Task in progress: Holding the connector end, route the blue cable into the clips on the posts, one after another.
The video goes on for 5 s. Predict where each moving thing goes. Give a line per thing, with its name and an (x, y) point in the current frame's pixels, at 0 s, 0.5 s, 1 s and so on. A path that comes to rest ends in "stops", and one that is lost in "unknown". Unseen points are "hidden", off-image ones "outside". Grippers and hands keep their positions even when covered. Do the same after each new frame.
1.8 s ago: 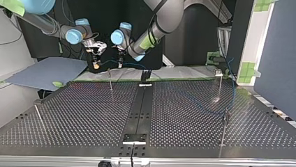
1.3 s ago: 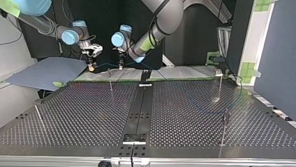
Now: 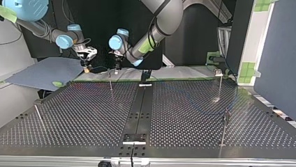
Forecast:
robot's left gripper: (117, 73) (115, 73) (116, 75) (117, 78) (121, 83) (122, 84) (123, 85) (122, 84) (121, 82) (117, 76) (111, 66)
robot's right gripper: (89, 69) (86, 71) (87, 72) (86, 74) (85, 77) stops

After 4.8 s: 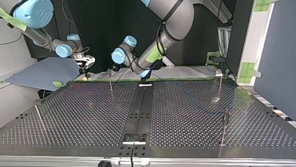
robot's left gripper: (113, 71) (114, 62) (113, 65) (111, 66) (110, 66) (111, 66) (109, 61) (114, 68) (124, 74) (133, 74) (141, 70)

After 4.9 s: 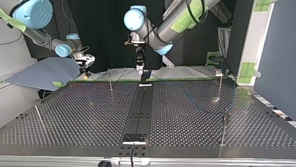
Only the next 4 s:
blue cable: (172, 84) (172, 84) (172, 84) (169, 84) (166, 85) stops
robot's left gripper: (140, 71) (143, 67) (154, 73) (164, 69) (168, 55) (172, 46) stops
robot's right gripper: (88, 76) (88, 76) (86, 75) (79, 77) (72, 80) stops

